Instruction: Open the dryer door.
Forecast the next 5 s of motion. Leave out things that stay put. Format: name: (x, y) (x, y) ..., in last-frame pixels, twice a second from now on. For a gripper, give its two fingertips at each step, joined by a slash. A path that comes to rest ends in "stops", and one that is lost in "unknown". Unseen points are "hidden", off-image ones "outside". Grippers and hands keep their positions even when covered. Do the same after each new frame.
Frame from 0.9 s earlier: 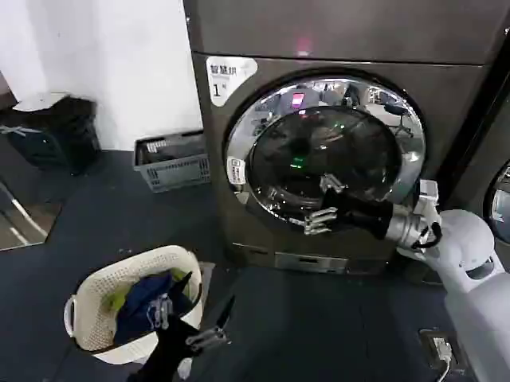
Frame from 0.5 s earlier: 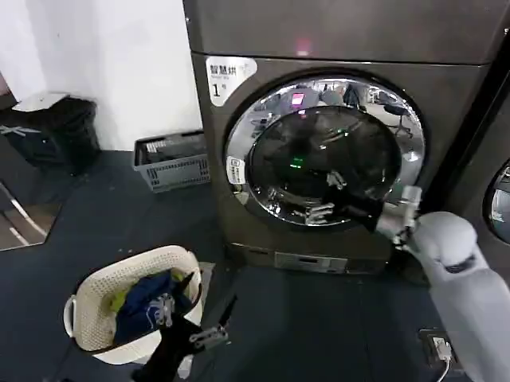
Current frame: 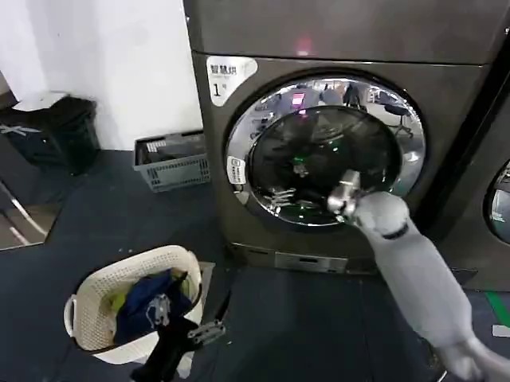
round glass dryer door: (325, 151) (325, 151) (325, 153) (326, 166) (334, 187) (351, 209) (355, 215) (355, 215) (378, 231) (436, 249) (470, 246)
left gripper: (187, 272)/(231, 290) (196, 275)/(239, 296) (197, 274)/(240, 297) (188, 263)/(227, 285) (170, 235)/(205, 250) (192, 216)/(222, 237) (237, 212)/(261, 237) (270, 214)/(296, 246) (312, 228)/(337, 265) (367, 241)/(389, 285) (431, 241)/(452, 289)
right gripper: (275, 161)/(251, 190) (250, 164)/(229, 190) (244, 167)/(223, 196) (246, 191)/(232, 228) (264, 224)/(267, 283) (300, 267)/(310, 337) (374, 249)/(372, 301) (465, 236)/(467, 277) outside outside outside

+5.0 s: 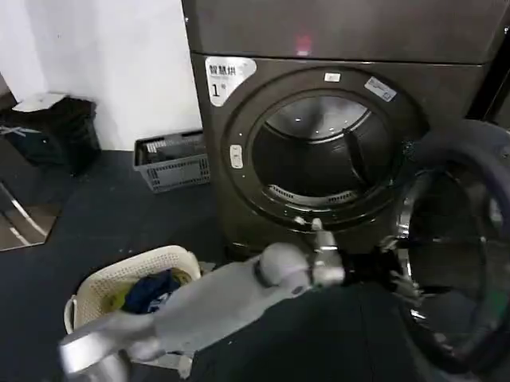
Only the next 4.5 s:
round glass dryer door: (470, 246) (484, 232) (491, 221) stops
left gripper: (431, 241)/(452, 289) (446, 230)/(472, 272) (444, 224)/(472, 261) (456, 226)/(482, 267) (477, 229)/(493, 283) (382, 245)/(400, 297) (285, 245)/(291, 290) (234, 249)/(238, 291) (183, 253)/(184, 292) (142, 256)/(141, 293)

